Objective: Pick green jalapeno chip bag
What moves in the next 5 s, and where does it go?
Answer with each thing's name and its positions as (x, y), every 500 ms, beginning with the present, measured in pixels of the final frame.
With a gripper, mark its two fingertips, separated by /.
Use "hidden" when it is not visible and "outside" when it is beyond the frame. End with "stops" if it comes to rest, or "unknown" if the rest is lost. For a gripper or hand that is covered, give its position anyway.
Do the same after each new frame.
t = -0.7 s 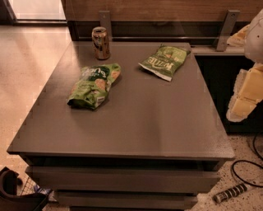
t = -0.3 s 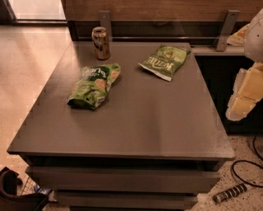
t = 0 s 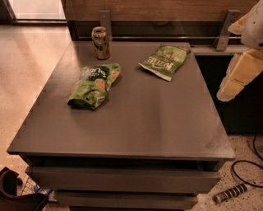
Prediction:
green Kettle jalapeno chip bag: (165, 61) (165, 61) (165, 61) (165, 61) (165, 61) (165, 61) (165, 61) (164, 60) (162, 58) (162, 56) (161, 54)
robot gripper: (222, 99)/(229, 30) (198, 67)/(219, 15) (191, 56)/(215, 10) (172, 66)/(193, 27) (161, 72)/(180, 39) (158, 74)/(176, 45) (162, 68)/(178, 41) (160, 68)/(175, 44) (159, 67)/(172, 46) (159, 65)/(168, 50) (161, 61)/(165, 56)

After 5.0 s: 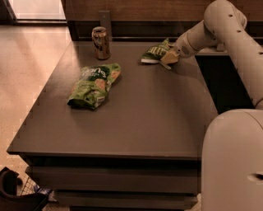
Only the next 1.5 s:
green Kettle jalapeno chip bag: (161, 54) (161, 53) (161, 48) (161, 44)
robot gripper: (161, 61)/(165, 56) (162, 59)/(165, 53) (162, 54)/(166, 48) (163, 50)/(166, 44)

